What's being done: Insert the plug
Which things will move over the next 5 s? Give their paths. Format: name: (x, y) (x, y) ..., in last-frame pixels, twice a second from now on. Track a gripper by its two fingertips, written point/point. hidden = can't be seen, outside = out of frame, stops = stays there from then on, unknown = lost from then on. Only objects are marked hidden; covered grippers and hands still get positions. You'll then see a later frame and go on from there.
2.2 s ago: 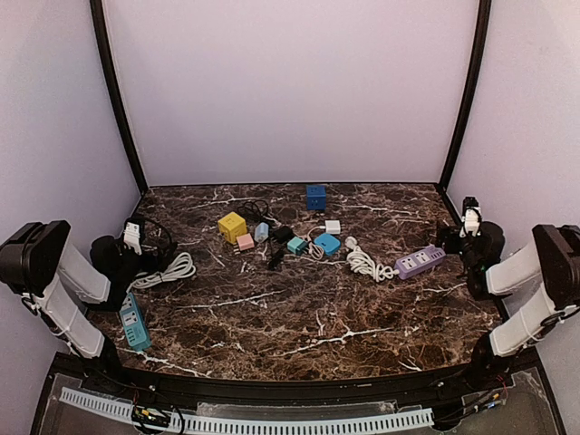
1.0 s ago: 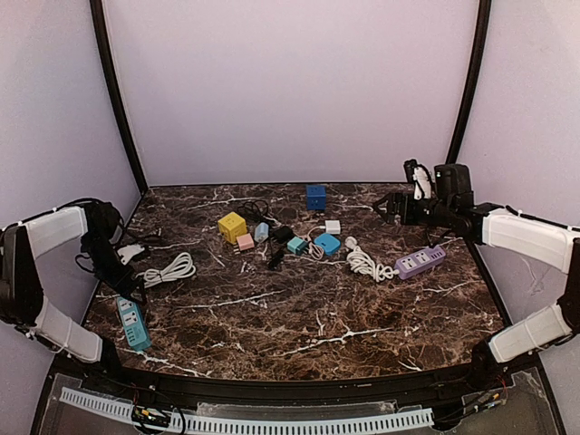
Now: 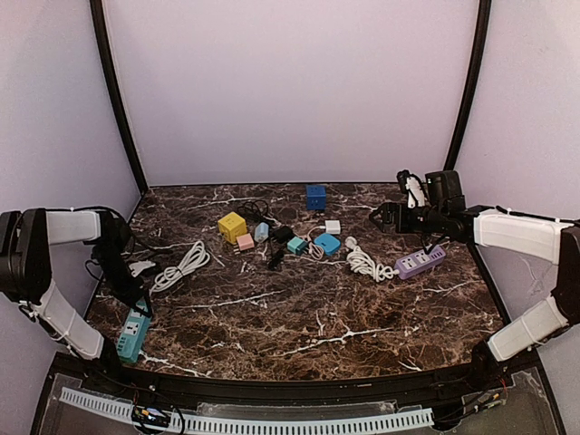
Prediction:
teal power strip: (134, 331) (152, 338) (163, 332) (171, 322) (219, 319) (260, 333) (261, 317) (259, 311) (259, 311) (259, 311) (265, 323)
robot's left gripper: (135, 307)/(147, 314) (170, 307)/(176, 325) (148, 318)/(156, 341) (153, 326)/(157, 334) (219, 310)/(217, 321) (270, 328)/(264, 339) (264, 307)/(260, 318) (262, 301)/(257, 328) (216, 260)/(220, 283) (162, 259)/(174, 281) (150, 265)/(162, 289)
robot's right gripper: (370, 217)/(396, 218) (369, 216)/(395, 216) (360, 210)/(387, 209) (359, 211)/(386, 210) (358, 210)/(384, 209) (351, 219)/(379, 218) (335, 230)/(363, 225) (336, 236)/(364, 229) (311, 263)/(336, 252) (249, 329)/(259, 300) (262, 332)/(263, 315)

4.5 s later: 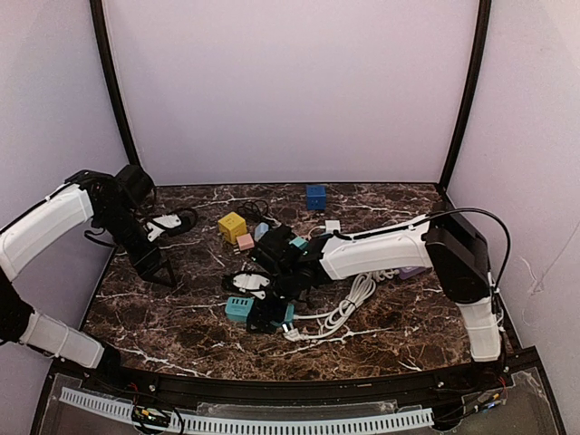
teal power strip: (259, 311) (265, 324) stops
yellow cube adapter: (232, 227) (232, 227) (232, 227) (232, 227) (232, 227) (233, 227) (235, 207) (236, 186) (240, 177) (246, 186) (252, 194)
robot's left gripper: (160, 259)/(172, 281) (149, 266)/(161, 289) (154, 257)/(167, 276) (178, 216)/(196, 231) (218, 205)/(236, 214) (221, 217)/(235, 228) (226, 222)/(233, 229) (229, 204)/(234, 212) (234, 165)/(231, 179) (244, 173)/(238, 188) (245, 178)/(239, 193)
robot's right gripper: (250, 330)/(259, 301) (263, 333)/(264, 316) (271, 341)/(267, 304) (286, 240)/(312, 213) (296, 238)/(329, 223) (307, 254)/(341, 242) (303, 254)/(337, 241) (286, 224)/(312, 200) (256, 218)/(266, 180) (246, 210)/(255, 179) (246, 205)/(252, 185)

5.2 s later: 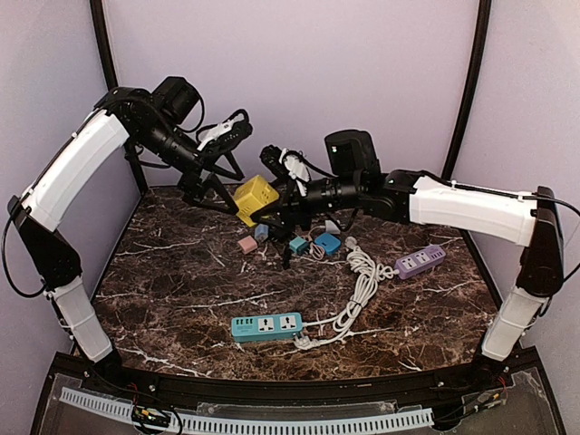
teal power strip: (266, 327) (266, 327) (266, 327) (266, 327) (264, 325) (260, 322) (258, 321) (258, 321) (257, 313) (256, 308) (255, 308)
yellow cube adapter: (256, 199) (268, 297) (282, 308) (285, 310) (283, 309) (280, 304) (278, 304) (278, 304) (278, 302) (275, 295) (274, 294)
robot's left gripper: (242, 177)/(235, 206) (190, 212)/(202, 229) (188, 211)/(203, 229) (188, 211)/(203, 228) (188, 211)/(203, 228) (190, 212)/(204, 230) (207, 283)/(206, 304) (222, 306)/(219, 333) (230, 292)/(231, 319) (230, 292)/(229, 321) (228, 255)/(233, 278)
robot's right gripper: (253, 216)/(261, 196) (275, 307)/(275, 285) (290, 319)/(287, 298) (292, 324)/(289, 303) (292, 321)/(289, 300) (285, 314)/(284, 293) (286, 314)/(283, 293) (286, 314)/(283, 294) (286, 312)/(283, 290) (282, 306)/(281, 285) (282, 307)/(282, 287)

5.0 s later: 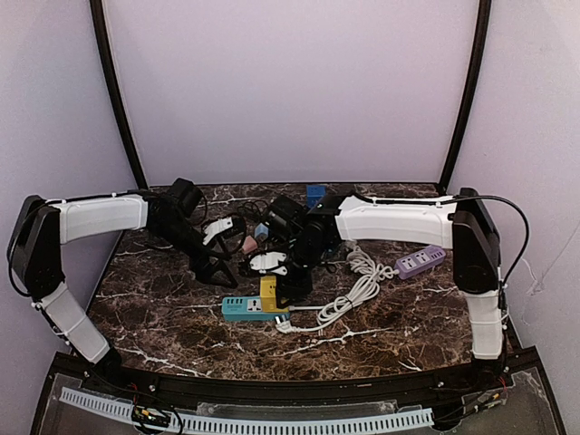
teal power strip: (256, 308) (252, 305) (245, 299) (243, 298) (242, 297) (242, 297) (242, 297) (242, 298) (244, 304) stops
yellow cube adapter: (275, 295) (272, 294) (266, 289) (264, 288) (263, 287) (263, 286) (264, 285) (265, 286) (267, 290) stops
robot's left gripper: (229, 258)/(233, 282) (183, 213)/(189, 240) (208, 258)/(203, 286) (200, 240)/(201, 285) (242, 275)/(246, 311) (246, 271)/(250, 299) (255, 271)/(256, 292) (257, 276)/(257, 291) (256, 280)/(257, 295) stops
robot's right gripper: (282, 306)/(282, 286) (279, 304)/(279, 284) (272, 300)/(273, 278) (269, 298)/(270, 277) (268, 299)/(269, 277) (269, 299)/(269, 278) (269, 299)/(269, 278) (270, 298)/(270, 277) (274, 305)/(276, 272) (268, 300)/(268, 270) (266, 300)/(266, 283)

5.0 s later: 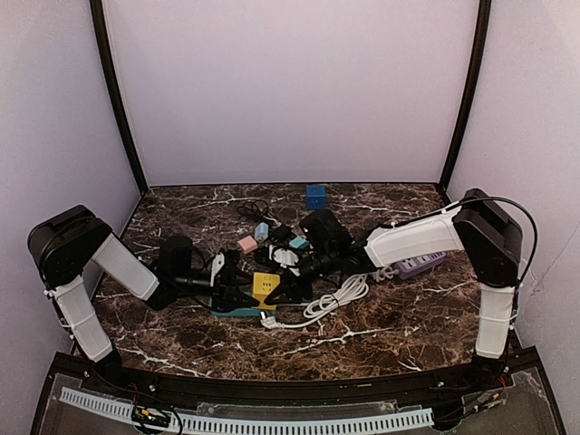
teal power strip: (244, 304) (248, 294) (252, 288) (243, 279) (243, 279) (243, 278) (246, 281) (251, 285) (254, 293) stops
yellow cube adapter: (266, 291) (267, 283) (268, 279) (259, 269) (260, 269) (260, 269) (263, 271) (269, 275) (273, 282) stops
robot's left gripper: (255, 281)/(256, 295) (242, 268)/(246, 296) (232, 279)/(238, 306) (243, 289)/(245, 310) (257, 289)/(262, 304) (263, 301)/(265, 313) (256, 292)/(256, 317) (216, 270)/(228, 287) (200, 274)/(216, 287) (197, 272)/(215, 284) (197, 269)/(216, 282)
robot's right gripper: (266, 300)/(266, 283) (272, 292)/(274, 272) (270, 289)/(273, 270) (262, 279)/(265, 261) (263, 278)/(266, 261) (263, 278)/(266, 260) (265, 281)/(267, 263) (272, 285)/(272, 266) (279, 298)/(276, 279) (284, 310)/(284, 280) (277, 269)/(288, 239)

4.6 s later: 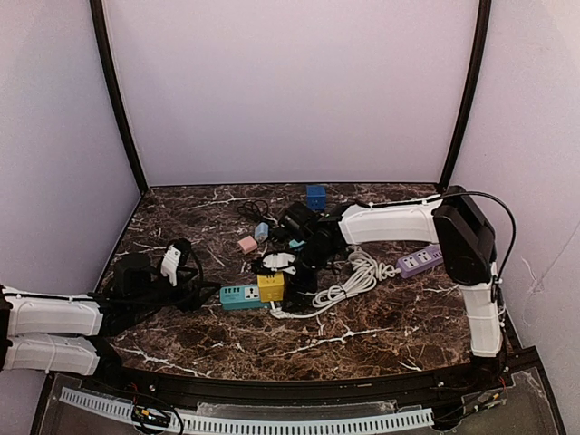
light blue charger with black cable: (261, 232) (261, 232) (261, 232) (261, 232) (261, 232) (260, 232) (259, 232) (257, 232) (255, 224) (236, 204) (215, 184)
robot's left gripper: (197, 271)/(216, 284) (196, 266)/(215, 279) (182, 256)/(203, 267) (183, 262)/(204, 273) (184, 266)/(205, 277) (184, 266)/(205, 276) (185, 265)/(206, 275) (185, 264)/(206, 275) (185, 262)/(205, 273) (198, 228)/(211, 242) (202, 187)/(209, 203)
robot's right gripper: (285, 310)/(285, 280) (289, 221)/(312, 199) (325, 216)/(340, 201) (297, 210)/(310, 198) (262, 218)/(276, 219) (256, 225)/(270, 227) (251, 225)/(266, 226) (253, 227)/(260, 227) (251, 220)/(257, 219) (234, 162)/(240, 158) (212, 172)/(216, 164)

